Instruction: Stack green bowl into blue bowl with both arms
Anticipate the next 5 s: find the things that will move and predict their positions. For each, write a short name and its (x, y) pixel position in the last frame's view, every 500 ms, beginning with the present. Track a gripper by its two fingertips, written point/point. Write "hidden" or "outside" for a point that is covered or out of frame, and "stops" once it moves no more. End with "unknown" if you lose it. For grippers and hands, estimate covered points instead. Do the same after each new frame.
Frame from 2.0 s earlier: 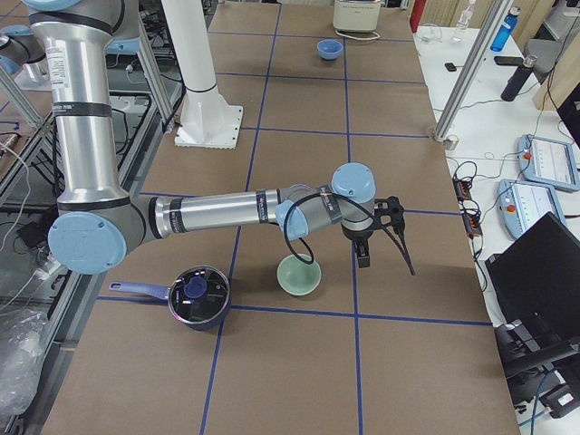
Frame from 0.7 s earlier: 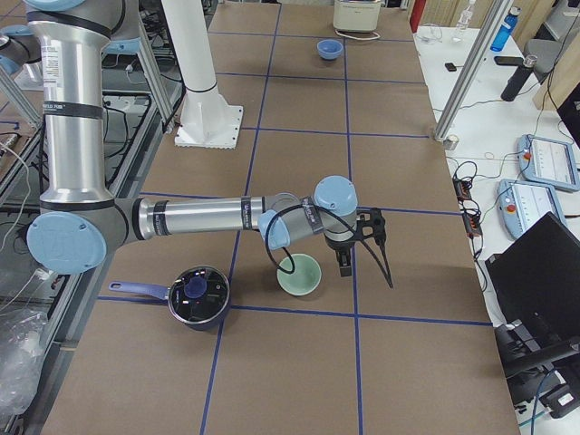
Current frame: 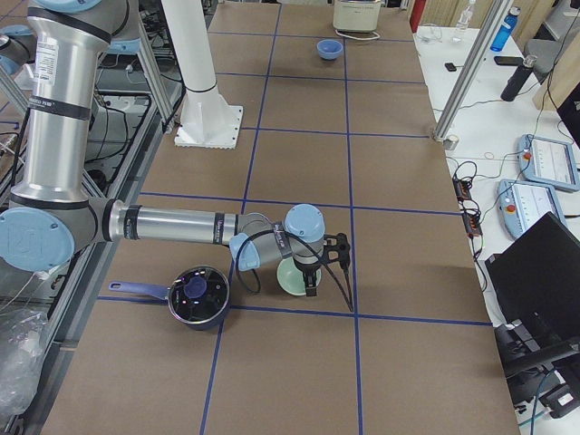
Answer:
blue bowl: (330, 49) (330, 49) (330, 49) (330, 49) (330, 49) (330, 49) (330, 49) (331, 49) (335, 50) (339, 51) (337, 67)
robot's left gripper: outside/(331, 1) (336, 10)/(331, 16) (336, 23)/(331, 30) (338, 30)/(333, 37) (340, 35)/(334, 41) (340, 36)/(335, 43) (339, 39)/(335, 44) (338, 41)/(336, 44) (338, 43)/(338, 43) (344, 43)/(344, 43) (346, 51)/(346, 51)
robot's right gripper: (308, 260)/(311, 289) (303, 261)/(304, 290) (302, 261)/(303, 289) (300, 264)/(301, 293) (298, 268)/(299, 297) (296, 276)/(297, 304) (297, 277)/(297, 305) (298, 276)/(298, 305) (298, 276)/(299, 304) (297, 277)/(298, 305) (291, 284)/(290, 312)

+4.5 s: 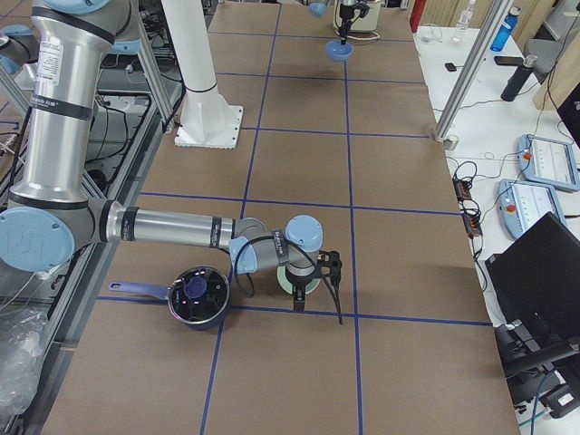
blue bowl: (339, 51) (337, 67) (335, 83) (331, 97) (324, 106) (319, 113) (315, 119) stops
robot's left gripper: (344, 42)/(344, 43) (346, 51)/(346, 51) (340, 72)/(340, 72) (330, 88)/(330, 89) (324, 96)/(324, 96) (319, 103)/(319, 103) (314, 110)/(314, 111) (313, 111)/(313, 111) (314, 107)/(313, 113) (315, 97)/(314, 107) (321, 76)/(320, 84)
robot's right gripper: (297, 277)/(297, 305) (291, 284)/(290, 312) (295, 288)/(295, 317) (301, 283)/(300, 311) (299, 283)/(298, 311) (298, 285)/(298, 312) (298, 285)/(298, 311) (299, 284)/(299, 310) (300, 284)/(299, 310) (301, 286)/(300, 304) (303, 289)/(303, 290)

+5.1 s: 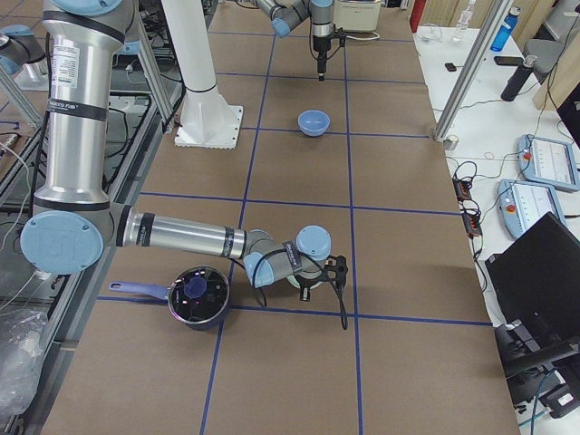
green bowl: (306, 270) (320, 231) (333, 192) (337, 162) (330, 142) (322, 129) (313, 118) (311, 111) (314, 111) (315, 114) (315, 115)
robot's left gripper: (323, 72)/(321, 81) (334, 50)/(329, 58) (338, 34)/(332, 41) (344, 18)/(338, 25) (349, 6)/(342, 13) (349, 1)/(343, 9) outside/(344, 7) outside/(346, 1) stops
robot's right gripper: (304, 287)/(304, 289) (320, 258)/(320, 260) (334, 210)/(334, 211) (334, 168)/(334, 169) (326, 151)/(326, 152) (315, 137)/(315, 138) (308, 125)/(308, 126) (307, 122)/(307, 123) (311, 120)/(311, 120) (313, 124)/(313, 125) (312, 126)/(312, 127)

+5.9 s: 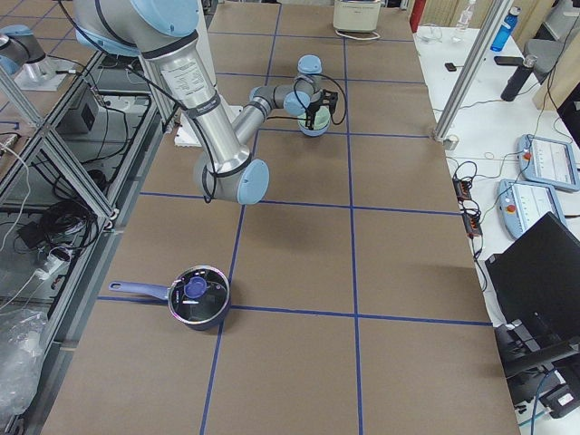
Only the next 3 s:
robot's right gripper: (311, 128)/(311, 129) (310, 127)/(310, 128) (314, 120)/(312, 132) (339, 112)/(336, 130) (364, 134)/(366, 155) (374, 169)/(379, 192) (367, 207)/(373, 233)

